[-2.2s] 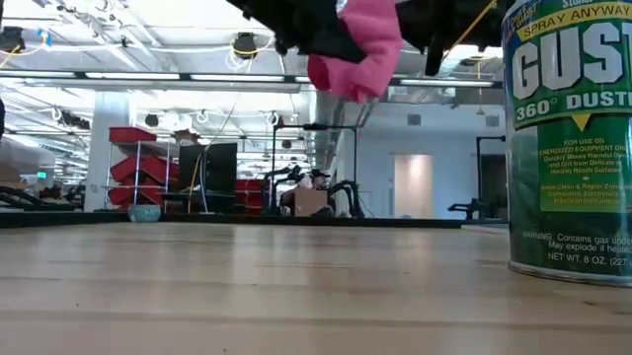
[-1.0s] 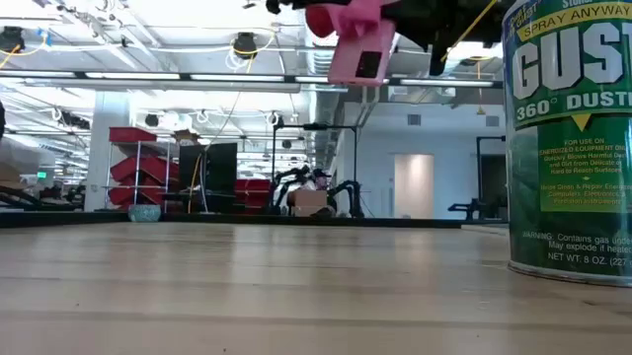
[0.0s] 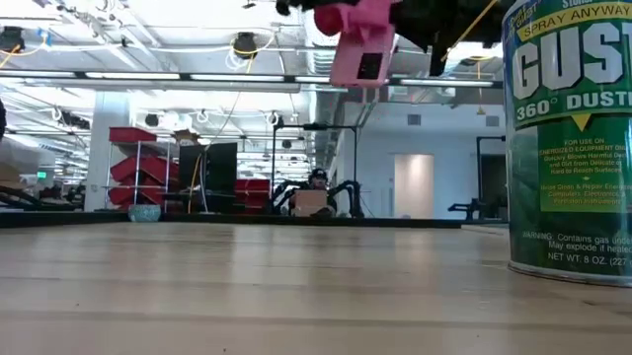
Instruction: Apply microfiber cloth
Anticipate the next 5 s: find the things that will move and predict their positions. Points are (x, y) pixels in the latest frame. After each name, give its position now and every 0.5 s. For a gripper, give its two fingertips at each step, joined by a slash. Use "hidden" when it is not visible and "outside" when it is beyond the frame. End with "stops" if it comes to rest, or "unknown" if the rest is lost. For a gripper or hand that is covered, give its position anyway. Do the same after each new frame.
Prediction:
pink microfiber cloth: (355, 10) (341, 36) (312, 100) (268, 191) (223, 212) (248, 175) (266, 155) (255, 199) (249, 225) stops
pink smartphone: (365, 38) (368, 41) (372, 35) (372, 37) (381, 40) (426, 46) (464, 56) (474, 84) (482, 120) (485, 165) (478, 191)
left gripper: (360, 2)/(357, 0) (345, 40)/(343, 35) (317, 96)/(316, 88) (264, 177)/(266, 172) (212, 211)/(218, 206) (231, 170)/(237, 164) (247, 140)/(253, 133) (249, 151)/(251, 141) (250, 158)/(251, 146) stops
right gripper: (388, 12)/(387, 23) (381, 12)/(383, 23) (383, 0)/(386, 7) (381, 0)/(385, 9) (388, 2)/(393, 13) (429, 10)/(434, 19) (463, 22)/(469, 29) (469, 51)/(474, 59) (471, 91)/(477, 97) (466, 139)/(472, 142) (449, 166)/(457, 168)

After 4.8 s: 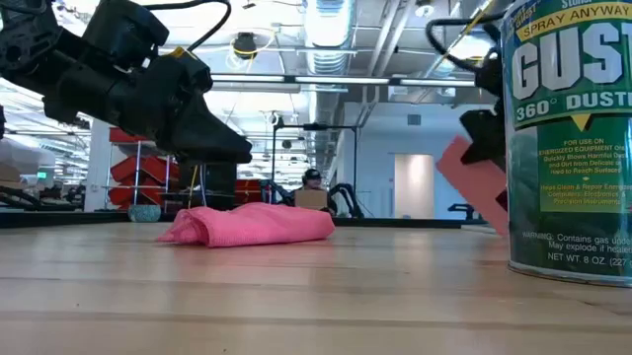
pink smartphone: (484, 187) (468, 197) (466, 211) (464, 224) (462, 235) stops
left gripper: (250, 158)/(251, 146) (250, 158)/(251, 146) (252, 131)/(238, 136) (254, 105)/(226, 127) (245, 79)/(208, 116) (191, 55)/(169, 97) (170, 62)/(154, 94) (171, 90)/(155, 100) (172, 119)/(156, 107) (172, 108)/(153, 116) (167, 85)/(146, 119)
right gripper: (460, 161)/(467, 164) (433, 175)/(441, 176) (420, 153)/(451, 156) (407, 132)/(461, 136) (397, 114)/(469, 120) outside outside outside outside outside outside

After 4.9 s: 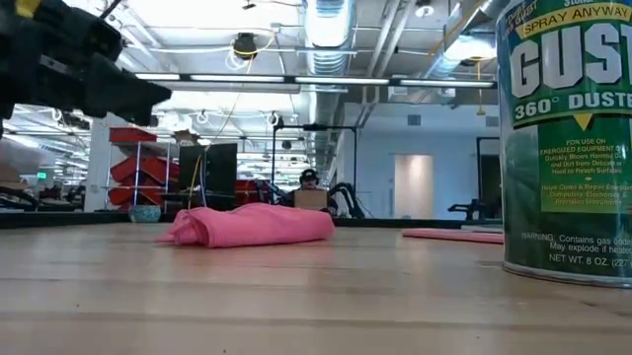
left gripper: (172, 93)/(149, 124) (153, 63)/(135, 105) stops
right gripper: outside outside (485, 127)/(513, 143) (484, 124)/(513, 141) (482, 115)/(511, 134) (481, 110)/(510, 130) (480, 103)/(509, 123) (480, 100)/(509, 120) stops

